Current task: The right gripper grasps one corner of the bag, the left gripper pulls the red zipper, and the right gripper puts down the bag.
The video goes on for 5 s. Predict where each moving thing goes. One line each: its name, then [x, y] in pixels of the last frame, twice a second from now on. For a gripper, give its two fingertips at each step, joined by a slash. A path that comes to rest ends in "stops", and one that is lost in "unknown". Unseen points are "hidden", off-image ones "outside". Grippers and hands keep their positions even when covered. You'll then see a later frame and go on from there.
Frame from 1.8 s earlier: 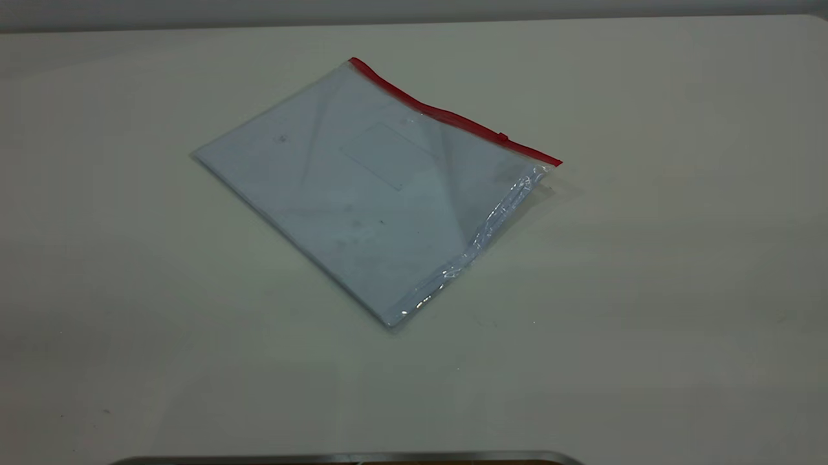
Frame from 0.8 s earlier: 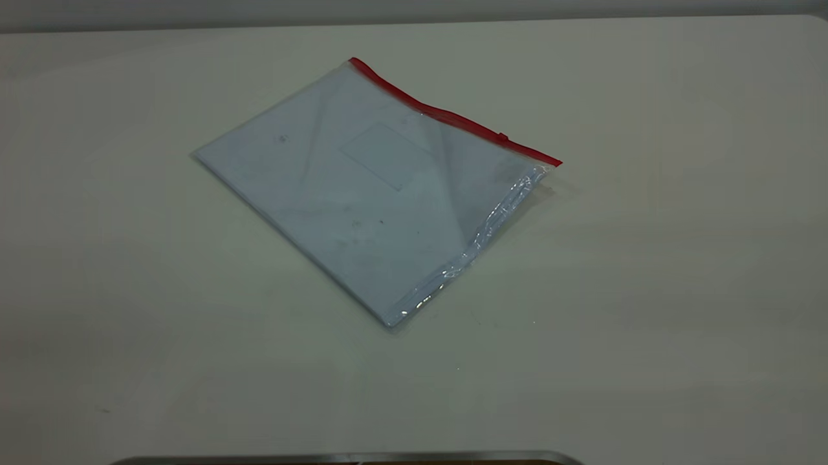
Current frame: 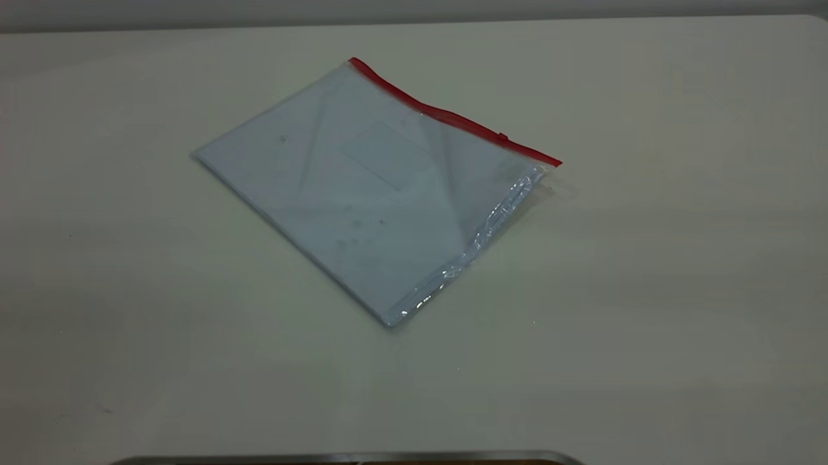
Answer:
clear plastic bag with red zipper: [376, 185] [376, 185] [376, 185] [376, 185] [376, 189] [371, 238] [364, 282] [342, 265] [324, 255] [319, 258] [316, 258]
robot's left gripper: outside outside outside outside outside outside outside [121, 15]/[159, 26] [318, 61]/[336, 74] [385, 93]/[393, 103] [392, 118]/[397, 125]
robot's right gripper: outside outside [685, 68]/[734, 80] [578, 148]/[612, 164] [530, 176]/[559, 192] [481, 181]/[494, 187] [518, 263]/[519, 263] [450, 163]/[452, 163] [434, 167]/[435, 166] [427, 171]/[429, 170] [425, 168]/[426, 168]

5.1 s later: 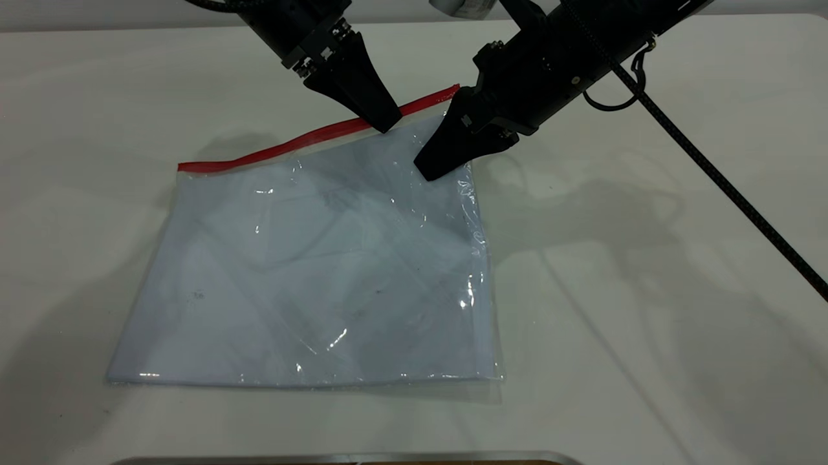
clear plastic bag with red zipper: [316, 258] [322, 254] [349, 236] [377, 203] [392, 168] [403, 133] [417, 135] [438, 190] [433, 247] [420, 284] [420, 284]
robot's left gripper: [392, 118]/[397, 125] [393, 120]/[394, 121] [367, 91]/[368, 91] [329, 90]/[329, 91] [268, 114]/[268, 115] [206, 122]/[207, 123] [193, 123]/[195, 124] outside outside stops
robot's right gripper: [425, 168]/[426, 168] [423, 163]/[424, 162] [421, 106]/[422, 105] [412, 56]/[413, 56] outside outside outside [507, 100]/[515, 100] [550, 173]/[580, 175] [665, 184]/[702, 184] outside

